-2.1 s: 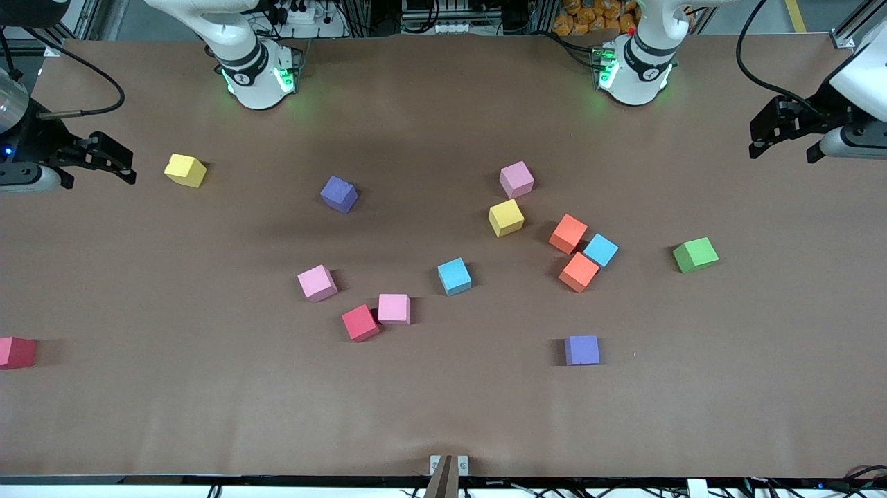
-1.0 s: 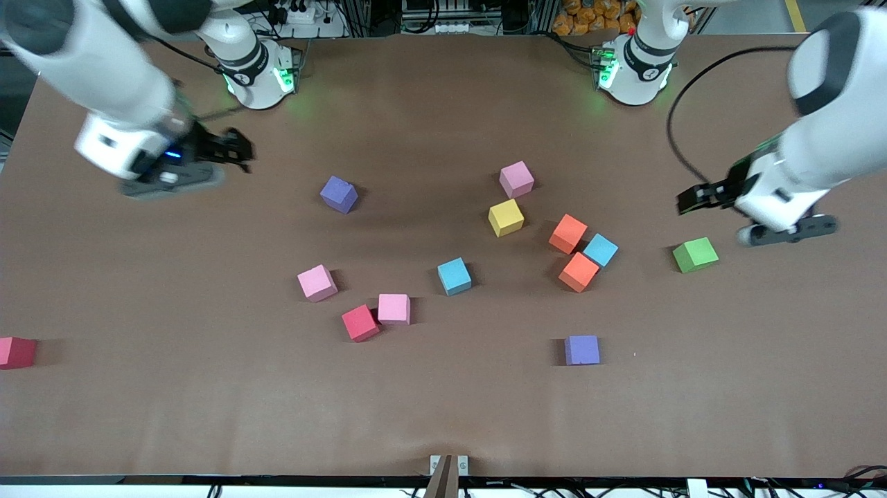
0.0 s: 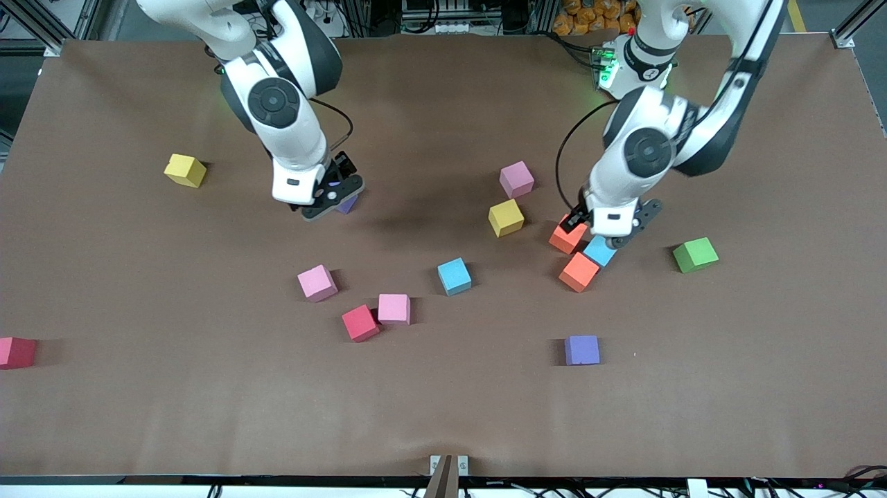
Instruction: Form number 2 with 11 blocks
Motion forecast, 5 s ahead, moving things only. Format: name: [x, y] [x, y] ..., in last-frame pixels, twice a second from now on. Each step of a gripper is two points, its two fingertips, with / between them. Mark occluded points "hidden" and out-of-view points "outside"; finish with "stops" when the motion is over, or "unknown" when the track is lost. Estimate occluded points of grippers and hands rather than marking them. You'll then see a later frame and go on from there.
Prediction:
purple cube: [341, 198] hidden hidden hidden hidden hidden hidden hidden [357, 191] [380, 155] [398, 135]
robot's left gripper: [568, 227]/[591, 205] [561, 244]/[577, 220] [562, 247]/[577, 223] [565, 249]/[579, 224] [564, 248]/[578, 225] [566, 250]/[575, 229] [577, 255]/[579, 233] [583, 244]/[583, 222] [581, 242]/[582, 220] [581, 243]/[582, 221] [591, 249]/[591, 226]
robot's right gripper: [310, 207]/[344, 185] [321, 210]/[344, 182] [327, 215]/[345, 185] [325, 210]/[343, 181] [328, 205]/[345, 175] [329, 205]/[345, 175] [333, 200]/[343, 182] [337, 202]/[345, 185] [350, 192]/[355, 173] [381, 155]/[383, 136] [397, 136]/[398, 118]

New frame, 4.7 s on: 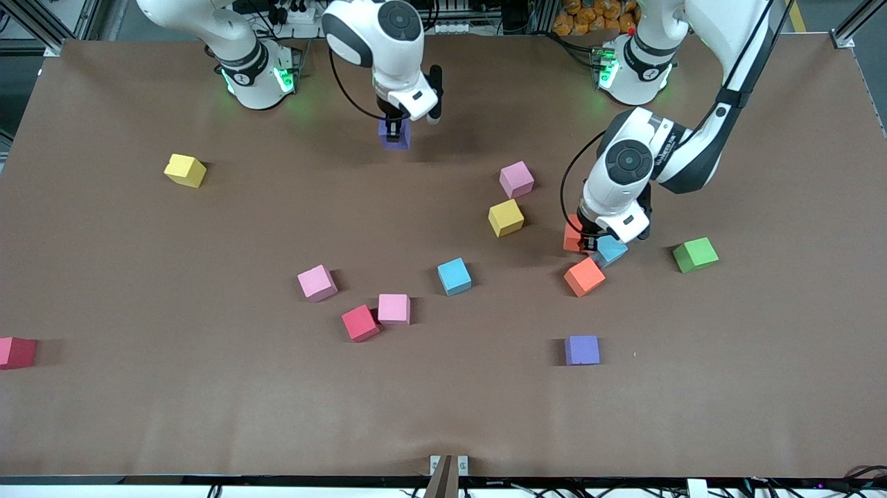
purple cube: [395, 134] [401, 136] [402, 140] stops
robot's right gripper: [392, 140]/[392, 122] [399, 140]/[399, 122] [402, 146]/[403, 128] [399, 152]/[400, 135] stops

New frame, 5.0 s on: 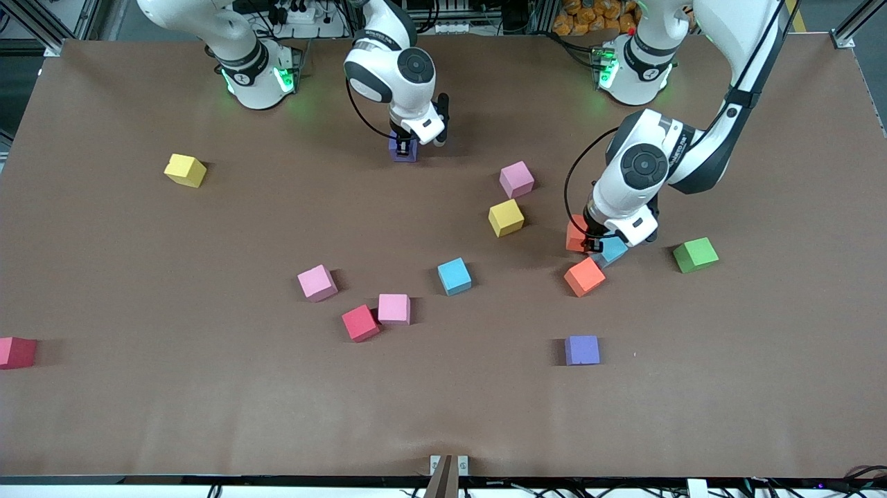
orange cube: [581, 234] [580, 231] [574, 224] [562, 214] [546, 204] [519, 187] [482, 166] [452, 156] [440, 152] [436, 148] [432, 149]
robot's left gripper: [586, 245]/[587, 223] [586, 242]/[588, 220] [578, 234]/[581, 212] [565, 228]/[569, 205] [549, 216]/[552, 193] [529, 202]/[530, 179] [486, 174]/[487, 152] [452, 160]/[454, 138] [443, 161]/[443, 140] [439, 156]/[439, 135] [435, 158]/[435, 138]
robot's right gripper: [400, 153]/[401, 136] [400, 154]/[402, 136] [401, 158]/[403, 129] [401, 160]/[404, 129] [391, 162]/[396, 129] [327, 201]/[345, 167] [255, 242]/[289, 213] [227, 261]/[268, 239] [254, 278]/[296, 267] [265, 289]/[307, 280] [262, 291]/[303, 282]

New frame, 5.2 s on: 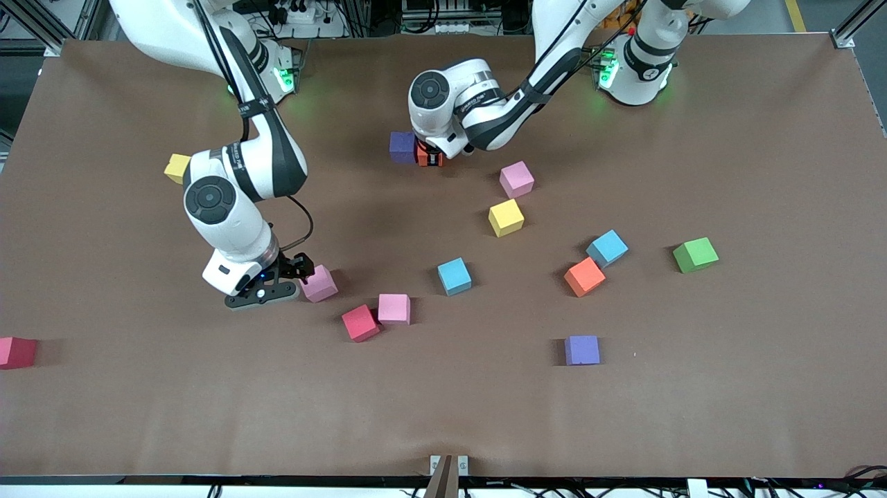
pink cube: [317, 282] [317, 282] [317, 282] [317, 282] [317, 282] [317, 282] [317, 282] [318, 282] [319, 282] [326, 279] [345, 250]
robot's left gripper: [433, 159]/[433, 139] [432, 160]/[432, 140] [430, 159]/[430, 139] [429, 161]/[430, 136] [430, 161]/[430, 135] [429, 158]/[429, 133] [428, 154]/[429, 128] [426, 153]/[427, 127] [438, 167]/[437, 139] [485, 213]/[482, 183] [578, 277]/[569, 246]
robot's right gripper: [262, 291]/[303, 282] [262, 291]/[303, 282] [262, 291]/[303, 282] [263, 292]/[303, 282] [263, 292]/[304, 282] [270, 297]/[308, 283] [288, 288]/[324, 276] [293, 288]/[329, 275] [299, 289]/[332, 276] [309, 287]/[330, 274] [329, 254]/[343, 234]

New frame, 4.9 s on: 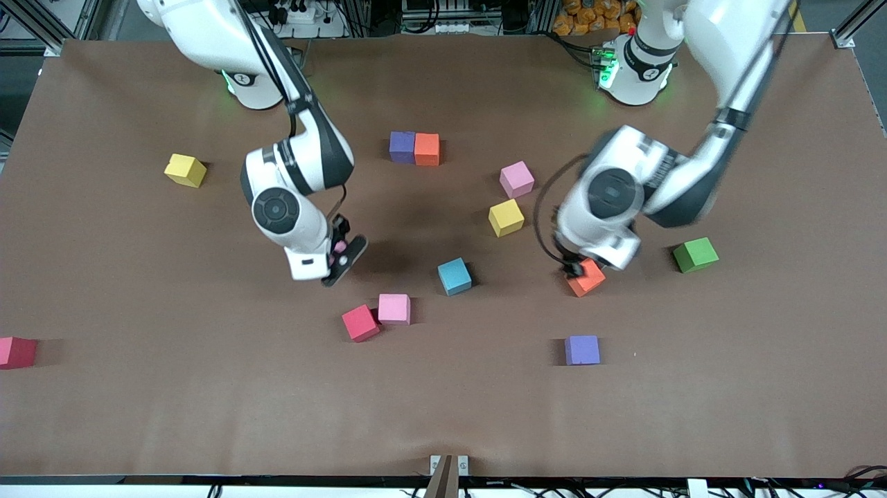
pink cube: [337, 257] [391, 209] [437, 141] [462, 123] [462, 134] [459, 138] [456, 141] stops
robot's left gripper: [565, 270]/[557, 238] [626, 307]/[616, 274] [613, 311]/[619, 280] [582, 302]/[603, 280] [574, 300]/[599, 283] [577, 295]/[602, 278] [579, 290]/[604, 273] [580, 291]/[605, 273] [580, 292]/[603, 274] [574, 288]/[596, 271] [568, 286]/[591, 268]
robot's right gripper: [325, 260]/[341, 241] [381, 213]/[384, 190] [436, 145]/[434, 123] [462, 131]/[459, 110] [461, 141]/[458, 122] [458, 145]/[455, 126] [456, 148]/[454, 130] stops

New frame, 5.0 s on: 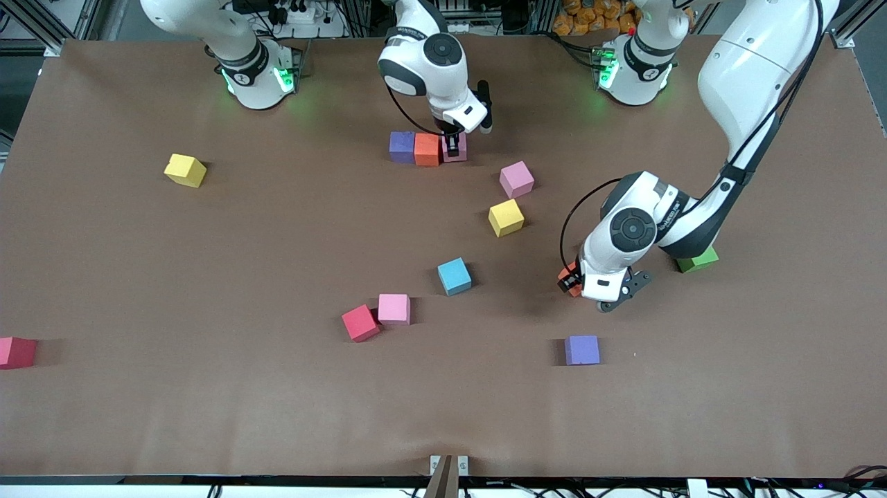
orange cube: [577, 278] [577, 279] [577, 279] [573, 276] [572, 271] [568, 268] [566, 266] [563, 263] hidden [468, 178] [458, 182]
robot's left gripper: [568, 285]/[591, 268] [571, 284]/[589, 271] [572, 284]/[588, 272] [567, 280]/[584, 269] [567, 274]/[586, 264] [558, 269]/[578, 261] [555, 267]/[575, 260] [550, 260]/[570, 253] [504, 219]/[525, 214] [457, 177]/[478, 174] [447, 181]/[467, 179]
robot's right gripper: [453, 155]/[452, 136] [450, 158]/[449, 140] [449, 158]/[448, 140] [448, 158]/[447, 140] [448, 159]/[447, 139] [450, 163]/[449, 134] [445, 160]/[447, 126] [384, 199]/[396, 163] [298, 263]/[322, 228] [277, 304]/[305, 272] [282, 325]/[313, 295]

